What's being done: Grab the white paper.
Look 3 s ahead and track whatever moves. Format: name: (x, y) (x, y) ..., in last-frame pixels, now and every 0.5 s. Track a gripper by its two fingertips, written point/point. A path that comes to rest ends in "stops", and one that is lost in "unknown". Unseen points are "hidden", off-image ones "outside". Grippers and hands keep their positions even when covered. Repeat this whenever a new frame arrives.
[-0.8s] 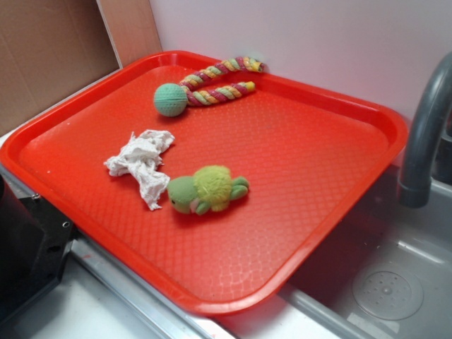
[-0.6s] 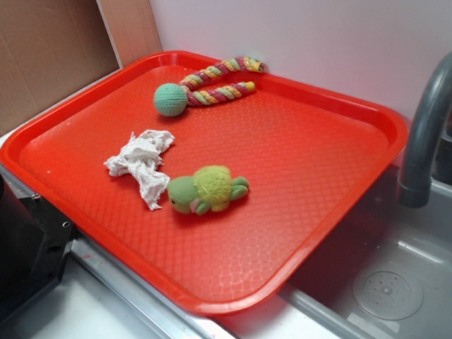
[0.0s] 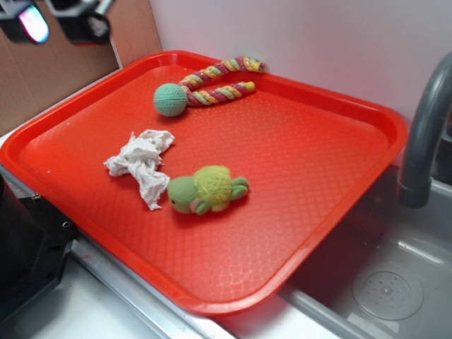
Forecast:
crumpled white paper: (143, 163) (143, 163) (143, 166) (134, 174) (90, 144) (95, 64) (97, 16)
black robot gripper: (41, 41)/(74, 42) (83, 105)/(121, 104) (117, 146)/(152, 149) (128, 157)/(152, 165) (101, 126)/(116, 135) outside outside

